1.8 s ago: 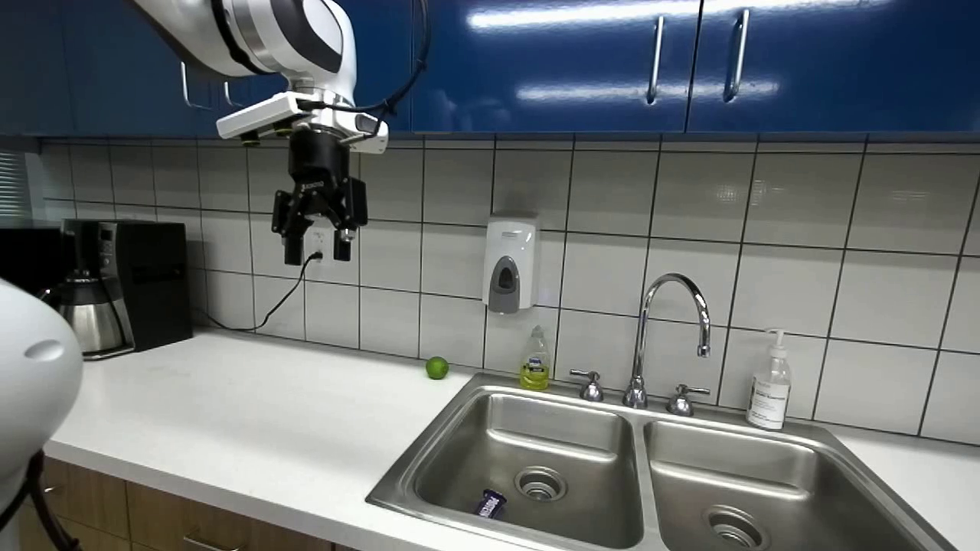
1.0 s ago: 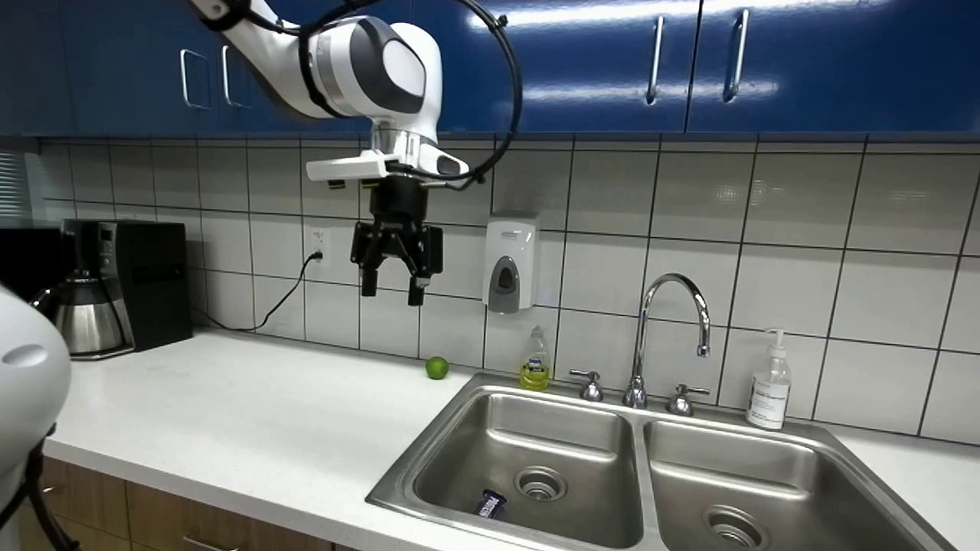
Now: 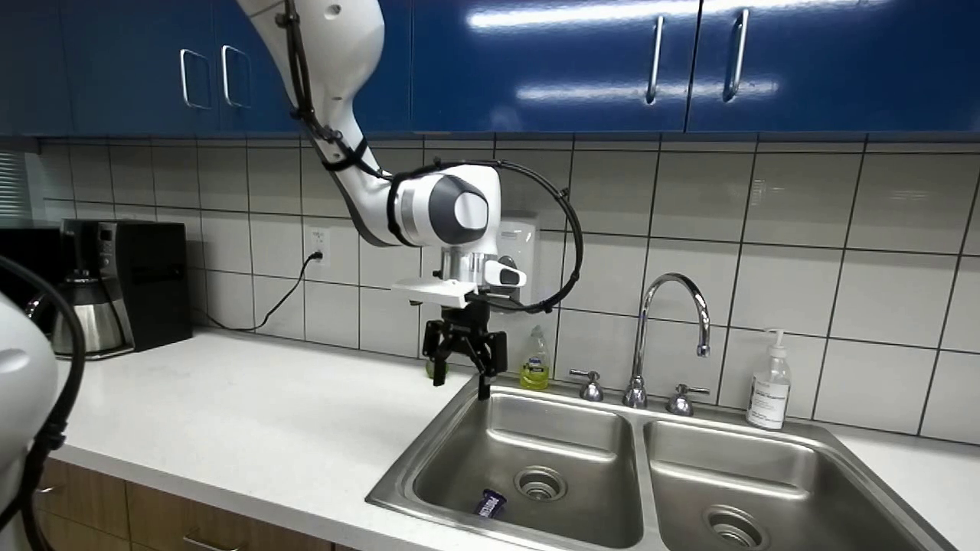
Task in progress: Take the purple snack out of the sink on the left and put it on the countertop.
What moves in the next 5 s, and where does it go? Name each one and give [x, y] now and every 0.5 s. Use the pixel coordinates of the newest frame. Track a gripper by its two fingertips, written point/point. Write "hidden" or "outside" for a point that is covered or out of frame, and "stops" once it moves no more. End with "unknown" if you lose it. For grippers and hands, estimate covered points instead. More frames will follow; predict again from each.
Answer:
gripper: [484, 398]/[440, 387] [506, 436]/[464, 424] [518, 468]/[477, 456] [521, 474]/[480, 462] [505, 491]/[463, 478] [496, 509]/[454, 494] [503, 508]/[461, 493] [511, 509]/[470, 496] [513, 513]/[474, 500] [512, 519]/[477, 507] [502, 518]/[486, 513]

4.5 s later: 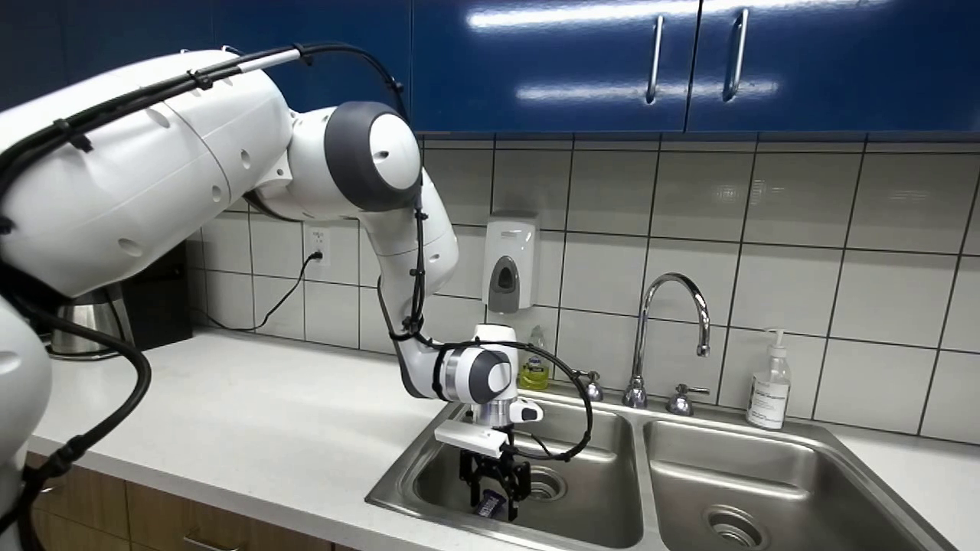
purple snack bar: [485, 511] [485, 510] [484, 509] [480, 482] [475, 438] [443, 419] [381, 427] [338, 436] [327, 447] stops
gripper: [513, 518]/[476, 507] [502, 518]/[486, 513] [500, 517]/[486, 511] [499, 475]/[486, 470] [496, 424]/[482, 420] [474, 409]/[459, 407] [400, 421]/[384, 421] [354, 428]/[337, 429] [345, 442]/[328, 444] [350, 443]/[323, 444] [361, 421]/[318, 423]

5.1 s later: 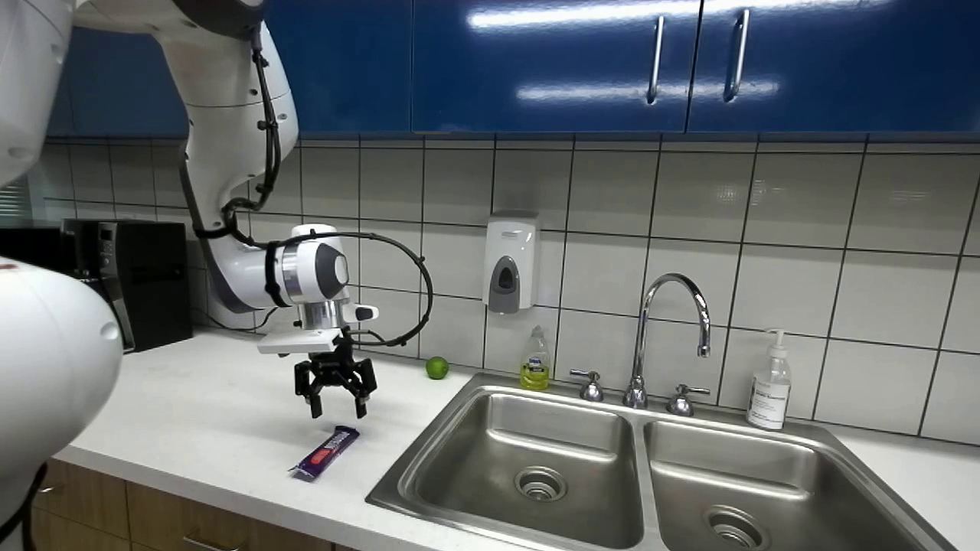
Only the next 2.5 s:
gripper: [362, 415]/[319, 417] [354, 412]/[310, 412] [341, 421]/[296, 416] stops

